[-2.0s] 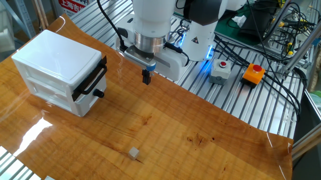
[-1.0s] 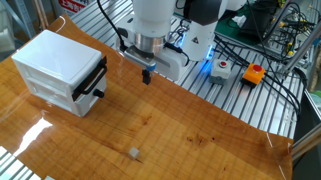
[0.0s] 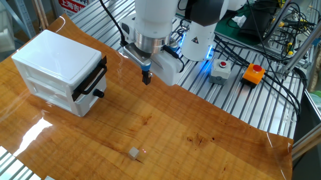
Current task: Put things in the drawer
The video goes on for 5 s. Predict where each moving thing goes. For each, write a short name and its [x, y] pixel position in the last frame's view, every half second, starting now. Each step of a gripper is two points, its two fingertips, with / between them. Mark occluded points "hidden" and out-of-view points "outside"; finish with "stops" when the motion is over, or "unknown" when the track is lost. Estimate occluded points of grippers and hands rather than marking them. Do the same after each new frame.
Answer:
gripper: [146, 82]/[146, 82] [145, 83]/[145, 83] [139, 91]/[139, 91] [128, 91]/[128, 91] [123, 92]/[123, 92] [124, 92]/[124, 92] [125, 91]/[125, 91] [124, 91]/[124, 91] [121, 91]/[121, 91] [116, 89]/[116, 89] [112, 88]/[112, 88]

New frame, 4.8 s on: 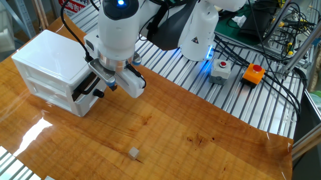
gripper: [113, 88]/[113, 88] [110, 88]/[110, 88] [110, 88]/[110, 88] [111, 88]/[111, 88] [110, 88]/[110, 88] [106, 83]/[106, 83] [102, 77]/[102, 77] [98, 76]/[98, 76] stops

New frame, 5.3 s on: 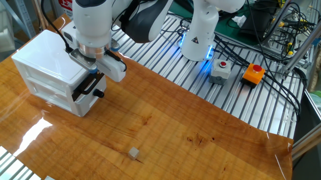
gripper: [96, 77]/[96, 77] [96, 77]/[96, 77] [96, 77]/[96, 77] [96, 77]/[96, 77] [87, 72]/[106, 85] [88, 73]/[107, 86] [94, 77]/[112, 90] [94, 76]/[112, 89] [93, 76]/[112, 89] [93, 77]/[111, 90] [93, 79]/[112, 91]

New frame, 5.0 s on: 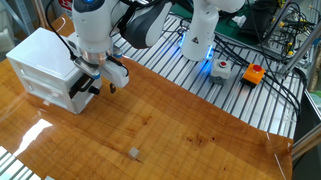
white plastic drawer cabinet: [55, 70] [55, 70] [55, 70] [56, 70] [58, 70] [67, 70] [73, 71] stops
white drawer with black bar handle: [59, 64] [63, 66] [66, 68] [67, 68] [70, 68] [83, 68] [89, 69] [88, 70] [88, 70] [86, 69] [84, 68]
gripper: [93, 79]/[112, 91] [93, 79]/[112, 91] [93, 79]/[112, 91] [93, 79]/[112, 91] [105, 84]/[106, 84] [119, 82]/[120, 82] [122, 86]/[123, 86] [122, 88]/[123, 89] stops

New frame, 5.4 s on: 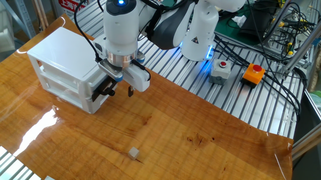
gripper: [121, 89]/[122, 89] [121, 89]/[122, 89] [113, 81]/[130, 94] [111, 71]/[129, 86] [112, 74]/[129, 88] [112, 77]/[128, 92] [112, 79]/[129, 94] [113, 81]/[129, 95] stops

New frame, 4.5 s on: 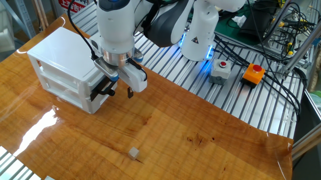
white drawer with black bar handle: [81, 66] [81, 66] [81, 66] [81, 66] [81, 66] [81, 66] [81, 66] [87, 69] [94, 71] [98, 73] [98, 73]
gripper: [113, 82]/[129, 96] [113, 82]/[130, 96] [114, 82]/[130, 96] [114, 82]/[130, 96] [114, 82]/[130, 96] [114, 82]/[130, 96] [114, 81]/[130, 95] [120, 84]/[138, 98] [127, 86]/[144, 100] stops

